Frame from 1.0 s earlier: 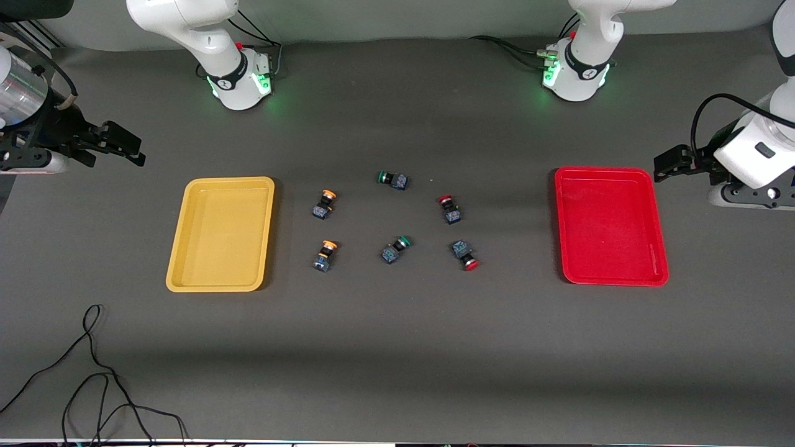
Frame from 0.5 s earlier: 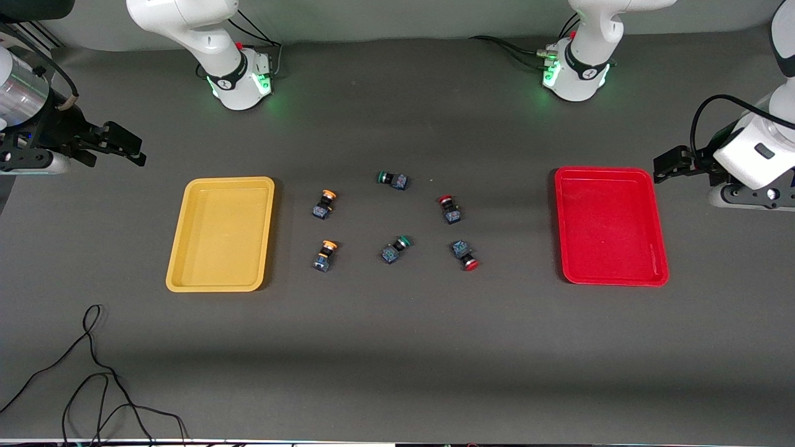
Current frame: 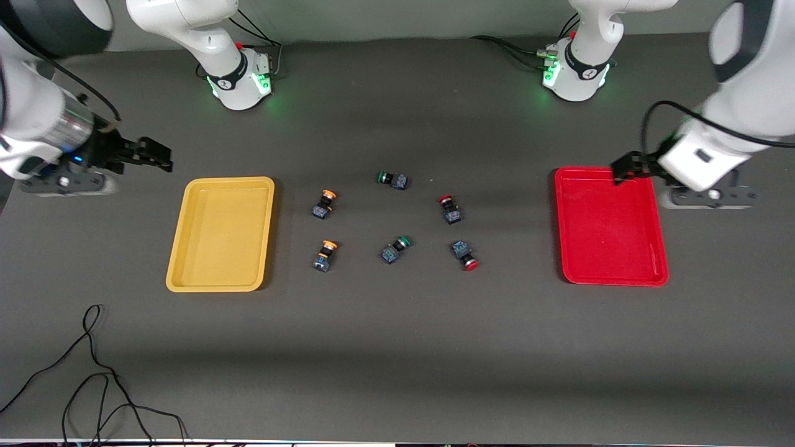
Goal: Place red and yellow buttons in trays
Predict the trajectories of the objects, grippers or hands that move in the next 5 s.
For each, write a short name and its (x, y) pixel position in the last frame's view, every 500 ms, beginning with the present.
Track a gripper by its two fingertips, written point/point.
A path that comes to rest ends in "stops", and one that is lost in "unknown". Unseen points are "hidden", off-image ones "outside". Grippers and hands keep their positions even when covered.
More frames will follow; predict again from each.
yellow push button: (324, 204) (324, 204) (324, 204) (324, 204) (324, 204) (325, 203) (311, 201) (285, 203) (255, 207) (225, 211) (217, 212)
red push button: (450, 209) (450, 209) (450, 209) (450, 209) hidden hidden hidden hidden hidden (602, 237) (595, 238)
robot's left gripper: (615, 181)/(663, 181) (510, 171)/(554, 167) (447, 167)/(487, 161) (436, 203)/(470, 196) (436, 206)/(466, 196) (438, 209)/(463, 200) (447, 210)/(458, 206) (500, 194)/(514, 192) (601, 194)/(616, 193) (606, 229)/(618, 229) (588, 233)/(609, 233)
robot's right gripper: (125, 170)/(170, 168) (183, 181)/(226, 180) (254, 196)/(289, 203) (301, 204)/(332, 212) (306, 203)/(335, 213) (311, 206)/(329, 212) (308, 207)/(320, 212) (234, 198)/(248, 202) (198, 205)/(211, 207) (199, 209)/(218, 212) (203, 221)/(236, 225)

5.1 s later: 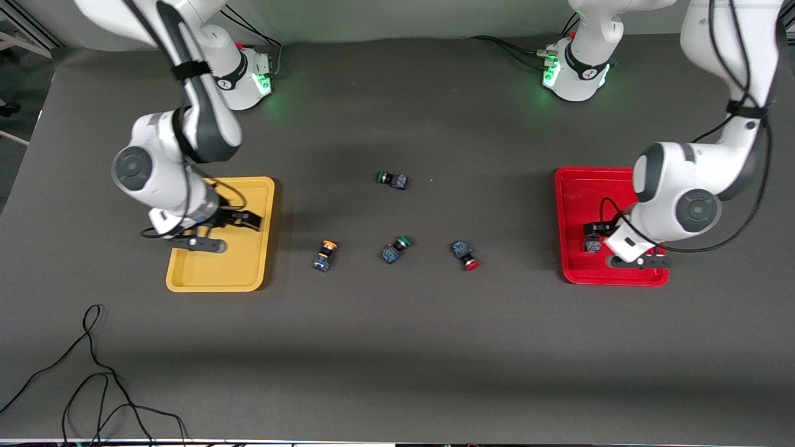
yellow push button: (324, 255) (324, 255) (324, 255) (307, 252) (280, 247) (254, 243) (248, 245) stops
red push button: (465, 255) (465, 255) (465, 255) hidden hidden hidden hidden (616, 215) (645, 224) (622, 231) (622, 231)
robot's left gripper: (590, 232)/(619, 231) (606, 235)/(647, 230) (513, 246)/(550, 231) (459, 264)/(489, 246) (455, 264)/(479, 248) (461, 262)/(472, 254) (493, 245)/(508, 239) (609, 222)/(627, 220) (640, 231)/(657, 230) (619, 232)/(645, 232) (671, 223)/(716, 221)
robot's right gripper: (223, 224)/(255, 228) (279, 236)/(313, 243) (307, 253)/(338, 261) (314, 258)/(330, 263) (313, 258)/(324, 261) (248, 246)/(259, 248) (225, 242)/(235, 243) (231, 246)/(245, 246) (223, 250)/(253, 248) (190, 224)/(226, 223) (130, 185)/(171, 181)

